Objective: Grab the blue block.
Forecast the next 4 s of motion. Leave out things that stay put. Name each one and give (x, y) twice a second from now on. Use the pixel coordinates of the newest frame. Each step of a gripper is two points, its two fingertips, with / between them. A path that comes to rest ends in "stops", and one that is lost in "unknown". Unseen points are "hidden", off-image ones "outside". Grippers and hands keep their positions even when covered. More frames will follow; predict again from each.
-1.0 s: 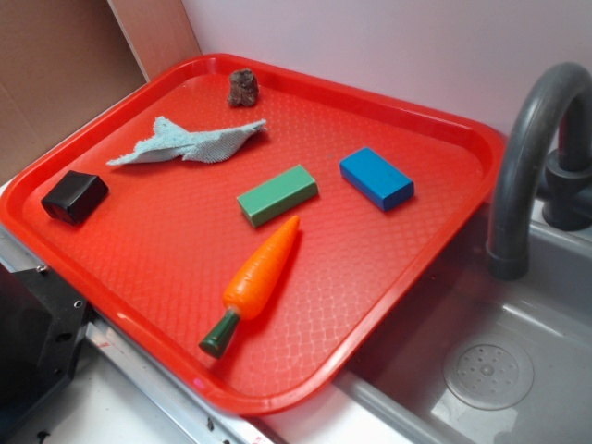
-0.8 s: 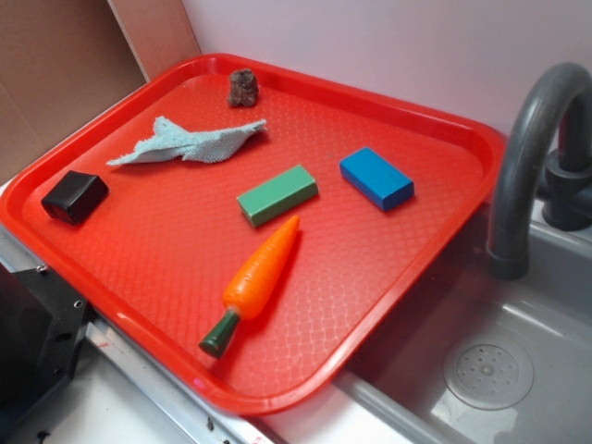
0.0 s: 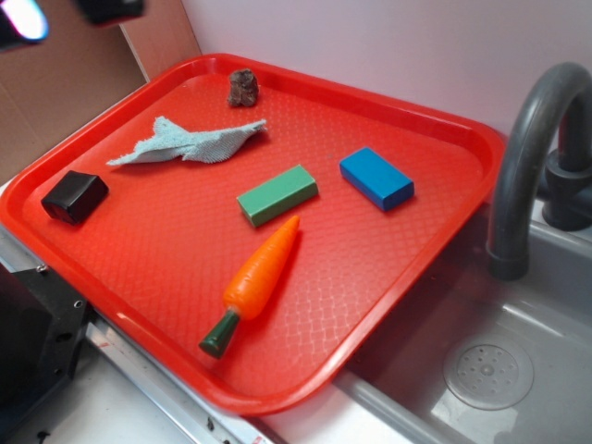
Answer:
blue block: (376, 179) (376, 179) (376, 179) (381, 176) (385, 174) (396, 169) (379, 173) (288, 87) (197, 1)
robot's right gripper: (46, 45)/(125, 23) (190, 73)/(272, 38) (299, 115)/(371, 82) (332, 160)/(401, 134) (349, 194)/(417, 173) (371, 190)/(425, 173) (355, 189)/(407, 173) (274, 71)/(335, 57) (188, 9)/outside

